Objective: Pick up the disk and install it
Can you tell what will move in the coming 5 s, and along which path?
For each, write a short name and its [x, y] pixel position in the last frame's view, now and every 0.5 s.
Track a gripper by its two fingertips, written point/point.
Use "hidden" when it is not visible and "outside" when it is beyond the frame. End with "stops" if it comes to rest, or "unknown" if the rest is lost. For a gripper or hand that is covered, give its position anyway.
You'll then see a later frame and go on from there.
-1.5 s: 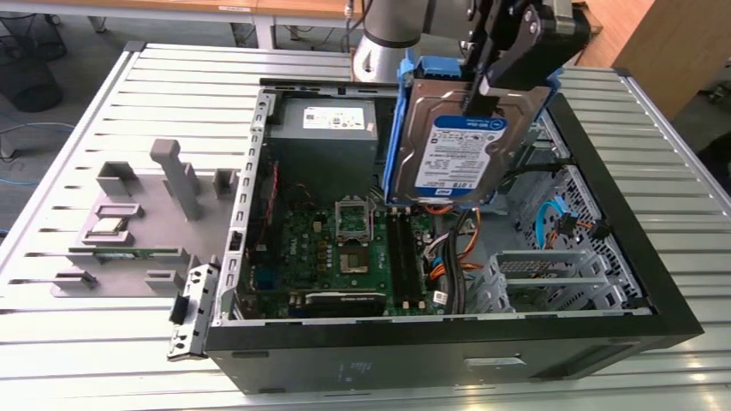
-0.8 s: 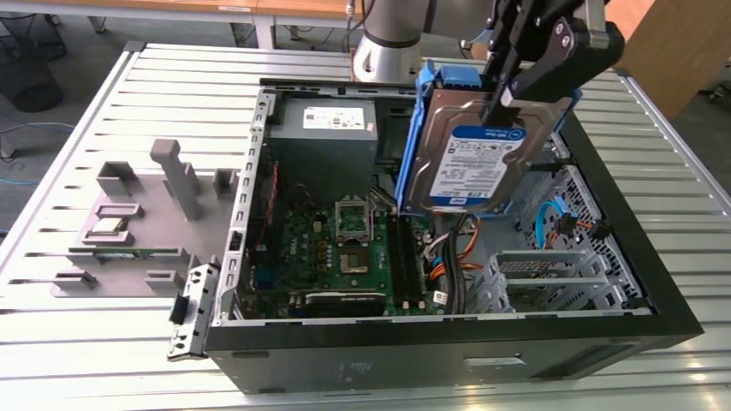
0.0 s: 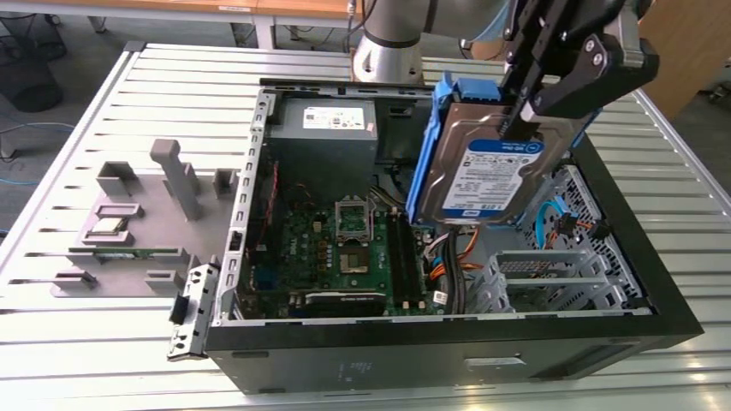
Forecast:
hard disk in blue caddy: [495, 156] [504, 165] [513, 174] [520, 183] [529, 190] [541, 196] [554, 198] [568, 198] [582, 199] [595, 200] [602, 200]
gripper: [501, 112]/[508, 136] [511, 121]/[519, 145] [521, 130]/[530, 156] [530, 140]/[540, 166] [540, 148]/[550, 175] [555, 152]/[566, 181] [570, 154]/[583, 182] [588, 155]/[601, 183] [606, 156]/[620, 184] [621, 156]/[636, 184] [625, 157]/[640, 184]

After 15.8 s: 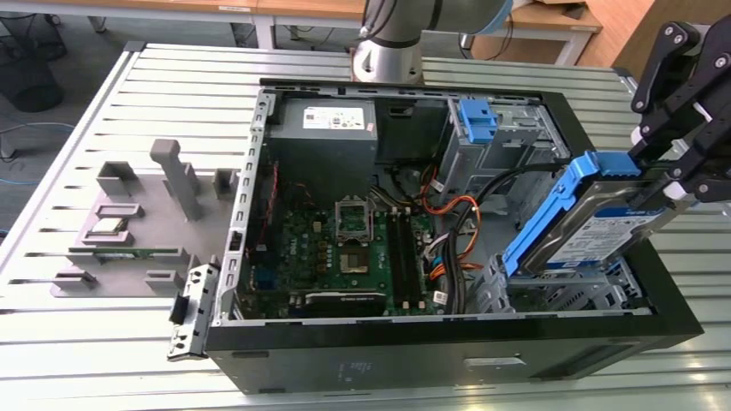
gripper: [621, 175]/[637, 202] [620, 176]/[635, 203] [619, 177]/[633, 203] [619, 176]/[633, 203] [618, 175]/[632, 202] [618, 175]/[632, 202] [618, 176]/[631, 202] [617, 176]/[631, 203] [615, 179]/[628, 205] [614, 180]/[627, 206] [611, 183]/[624, 209]

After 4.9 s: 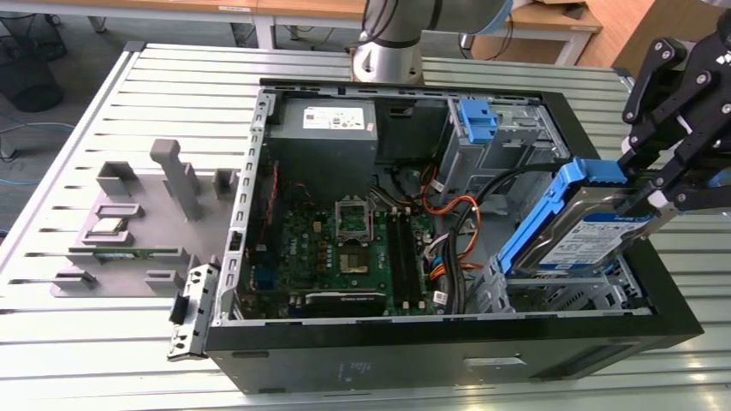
hard disk in blue caddy: [592, 220] [590, 223] [588, 225] [587, 228] [585, 231] [581, 235] [577, 241] [574, 245] [570, 249] stops
gripper: [612, 182]/[625, 209] [608, 186]/[621, 212] [608, 187]/[620, 213] [607, 188]/[619, 214] [601, 194]/[613, 220] [595, 201]/[606, 226] [590, 207]/[601, 232] [585, 212]/[596, 237] [581, 216]/[591, 241] [577, 221]/[587, 245] [576, 222]/[585, 247]

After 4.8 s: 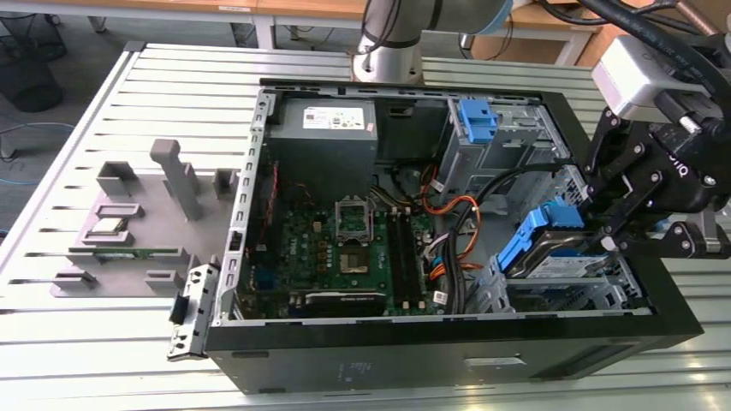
hard disk in blue caddy: [567, 253] [567, 253] [555, 266] [536, 288] stops
gripper: [576, 222]/[585, 247] [576, 222]/[585, 247] [575, 222]/[585, 247] [575, 219]/[587, 250] [571, 223]/[583, 254] [566, 228]/[577, 259] stops

